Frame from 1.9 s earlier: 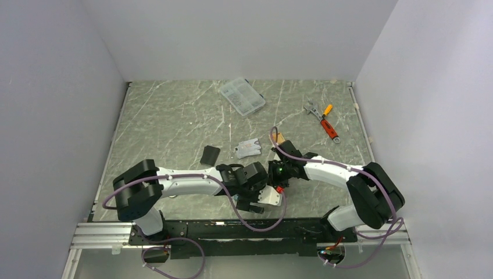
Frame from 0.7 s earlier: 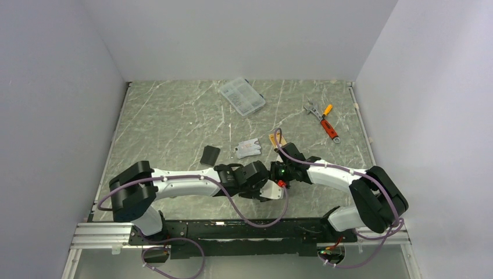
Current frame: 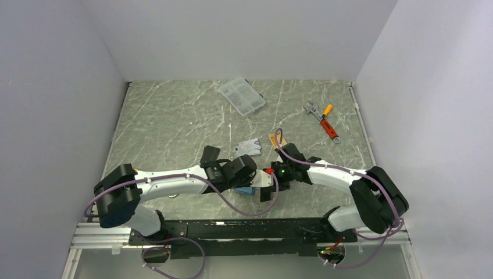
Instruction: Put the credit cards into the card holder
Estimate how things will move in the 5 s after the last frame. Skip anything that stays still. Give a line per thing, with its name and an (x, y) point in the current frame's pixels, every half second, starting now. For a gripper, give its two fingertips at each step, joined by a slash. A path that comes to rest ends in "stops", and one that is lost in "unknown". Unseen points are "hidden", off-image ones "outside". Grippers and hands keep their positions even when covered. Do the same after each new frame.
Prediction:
blue card holder: (246, 186) (246, 183) (247, 182) (248, 180) (250, 180) (251, 180) (251, 179) (251, 178) (250, 176) stops
black credit card: (266, 192) (266, 190) (267, 190) (268, 189) (269, 188) (272, 187) (272, 179) (271, 173) (263, 184) stops
robot's left gripper: (240, 169)/(241, 176) (225, 173)/(226, 177) (227, 177)/(228, 181) (239, 172)/(240, 176) (241, 172)/(241, 175) (237, 173)/(237, 173) (235, 174)/(235, 174) (232, 172)/(232, 173) (229, 164)/(233, 175) (232, 162)/(239, 172) (237, 170)/(237, 170)
robot's right gripper: (265, 190)/(266, 190) (266, 189)/(266, 189) (266, 189)/(266, 189) (268, 188)/(268, 188) (270, 187)/(270, 187) (272, 186)/(273, 186) (271, 176)/(271, 177) (262, 179)/(262, 179) (263, 183)/(263, 184) (262, 184)/(263, 184) (263, 187)/(263, 188)

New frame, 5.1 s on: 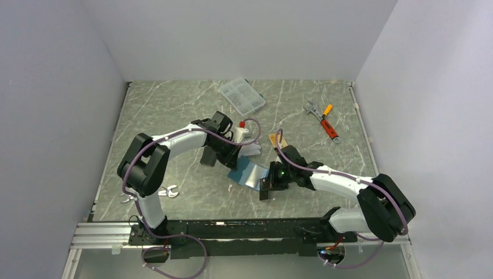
black credit card: (264, 189) (264, 190) (262, 190) (258, 186) (253, 179) (249, 177) (246, 177) (245, 179) (246, 181) (252, 184) (261, 190)
robot's right gripper: (263, 188)/(263, 188) (263, 188)/(264, 188) (261, 190)/(261, 190) (257, 185)/(257, 185) (251, 178)/(251, 178) (245, 174)/(246, 174) (244, 175)/(244, 175) (243, 179)/(243, 179) (242, 180)/(242, 180) (245, 183)/(245, 183) (261, 191)/(261, 191)

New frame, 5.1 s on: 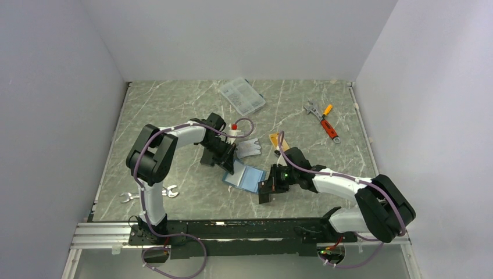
black credit card: (264, 193) (263, 193) (262, 192) (259, 189) (253, 186) (248, 183) (246, 182) (244, 183) (241, 184) stops
robot's left gripper: (233, 173)/(234, 173) (234, 174)/(235, 174) (234, 174)/(235, 174) (235, 173)/(235, 173) (236, 172)/(239, 173) (234, 169)/(239, 170) (233, 172)/(235, 174) (229, 183)/(232, 185) (224, 174)/(235, 177) (223, 148)/(234, 158) (208, 74)/(223, 99)
robot's right gripper: (262, 191)/(262, 191) (261, 192)/(262, 192) (260, 191)/(260, 191) (257, 184)/(257, 184) (250, 183)/(250, 183) (245, 180)/(245, 180) (244, 181)/(244, 181) (244, 181)/(244, 181) (237, 183)/(238, 183) stops

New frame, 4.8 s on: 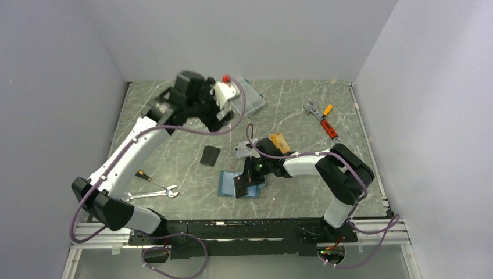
robot's left gripper: (215, 101)/(227, 123) (221, 151)/(218, 176) (232, 170)/(227, 184) (234, 175)/(233, 182) (226, 184)/(225, 188) (226, 185)/(226, 187) stops

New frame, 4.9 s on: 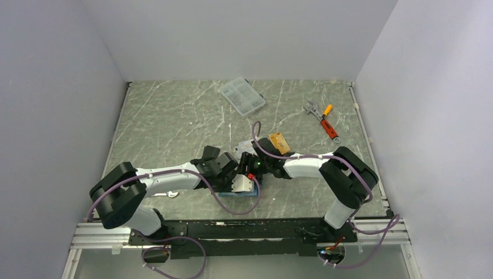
robot's right gripper: (233, 180)/(242, 183) (237, 182)/(247, 185) (245, 186)/(246, 187) (244, 186)/(245, 187) (242, 186)/(243, 186) (239, 185)/(240, 185) (240, 185)/(241, 185) (241, 184)/(241, 185) (237, 183)/(237, 184) (232, 182)/(236, 184) (241, 184)/(242, 184)

